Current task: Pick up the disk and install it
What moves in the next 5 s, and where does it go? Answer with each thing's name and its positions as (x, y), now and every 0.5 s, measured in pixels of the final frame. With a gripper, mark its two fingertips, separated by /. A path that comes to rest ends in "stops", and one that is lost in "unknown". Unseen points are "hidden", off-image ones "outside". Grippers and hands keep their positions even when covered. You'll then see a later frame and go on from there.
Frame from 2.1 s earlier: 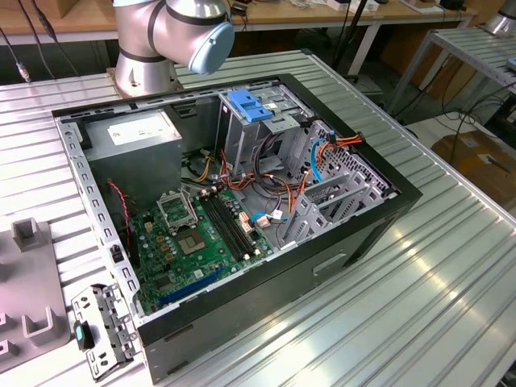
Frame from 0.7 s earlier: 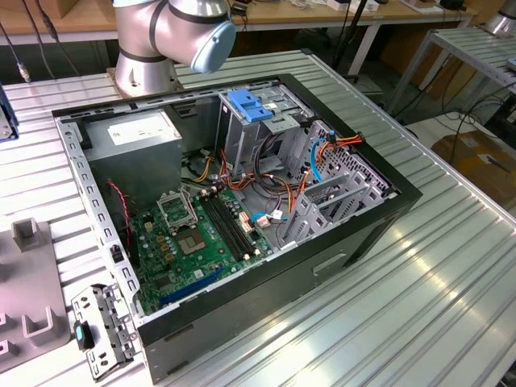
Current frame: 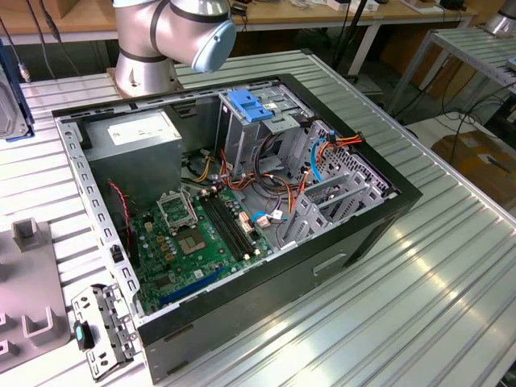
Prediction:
hard disk in blue caddy: (0, 78) (0, 75) (2, 71) (10, 70) (19, 74) (28, 78) (40, 77) (53, 76) (67, 76) (79, 75) (92, 74)
gripper: outside outside outside outside outside outside outside (5, 43)/(7, 59) (25, 42)/(28, 57) (41, 41)/(44, 56) (60, 40)/(64, 54)

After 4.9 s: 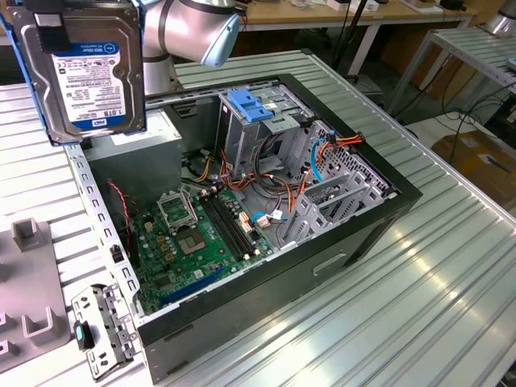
hard disk in blue caddy: (89, 74) (107, 72) (125, 70) (141, 69) (156, 67) (170, 67) (186, 69) (189, 69) (190, 70) stops
gripper: (56, 40)/(61, 55) (76, 39)/(82, 53) (95, 38)/(101, 51) (116, 36)/(122, 49) (132, 36)/(140, 48) (148, 36)/(155, 48) (163, 40)/(170, 52) (169, 41)/(177, 53) (169, 41)/(177, 53) (170, 42)/(177, 54) (172, 44)/(180, 57)

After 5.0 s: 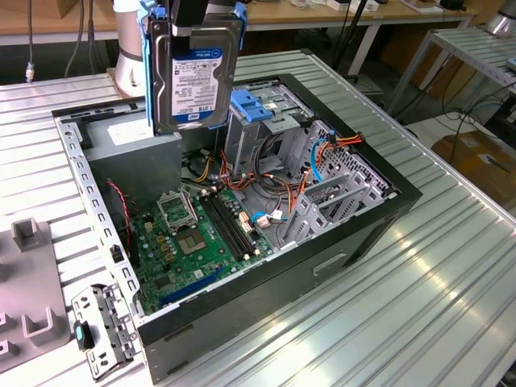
hard disk in blue caddy: (192, 73) (194, 76) (196, 78) (198, 80) (201, 83) (202, 85) (204, 88) (206, 90) (209, 94) (212, 98) (214, 101)
gripper: (172, 44)/(180, 57) (174, 47)/(182, 59) (176, 49)/(184, 62) (177, 51)/(185, 63) (180, 54)/(188, 67) (182, 57)/(190, 70) (184, 59)/(193, 72) (186, 61)/(194, 74) (188, 64)/(197, 78) (192, 68)/(201, 83) (195, 73)/(205, 87)

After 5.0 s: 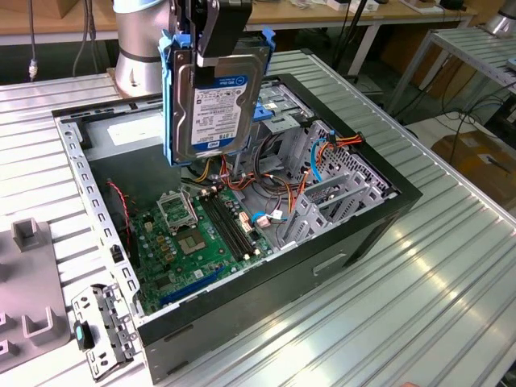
hard disk in blue caddy: (214, 101) (225, 107) (234, 112) (242, 112) (249, 113) (257, 114) (262, 114) (267, 115) (271, 115) stops
gripper: (195, 73)/(205, 87) (203, 81)/(213, 96) (214, 82)/(224, 97) (227, 80)/(238, 95) (235, 80)/(246, 95) (239, 84)/(250, 99) (243, 89)/(255, 104) (250, 88)/(262, 103) (256, 87)/(268, 102) stops

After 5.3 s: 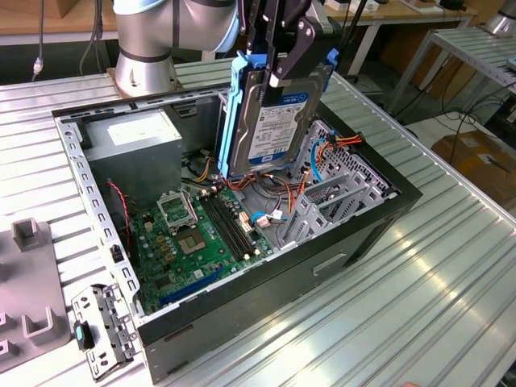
hard disk in blue caddy: (275, 117) (275, 117) (276, 117) (279, 116) (283, 115) (285, 116) (292, 120) (306, 122) (317, 123) (325, 127) (330, 130)
gripper: (258, 88)/(270, 103) (258, 88)/(270, 103) (258, 88)/(270, 103) (260, 88)/(272, 103) (267, 87)/(279, 101) (270, 87)/(282, 101) (276, 92)/(288, 107) (293, 95)/(306, 110) (307, 95)/(320, 109) (316, 98)/(329, 113) (322, 102)/(336, 117)

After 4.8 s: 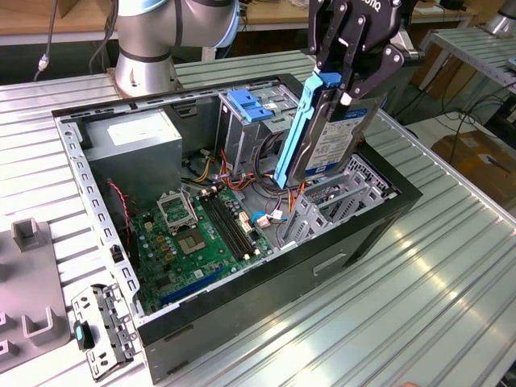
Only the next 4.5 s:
hard disk in blue caddy: (330, 130) (330, 130) (331, 130) (332, 129) (335, 129) (339, 131) (345, 136) (350, 138) (354, 138) (356, 138)
gripper: (321, 102)/(334, 116) (322, 102)/(336, 117) (322, 102)/(336, 117) (322, 102)/(336, 117) (327, 101)/(340, 116) (332, 101)/(346, 115) (337, 110)/(351, 124) (344, 113)/(358, 127) (349, 113)/(363, 127) (352, 115)/(366, 128)

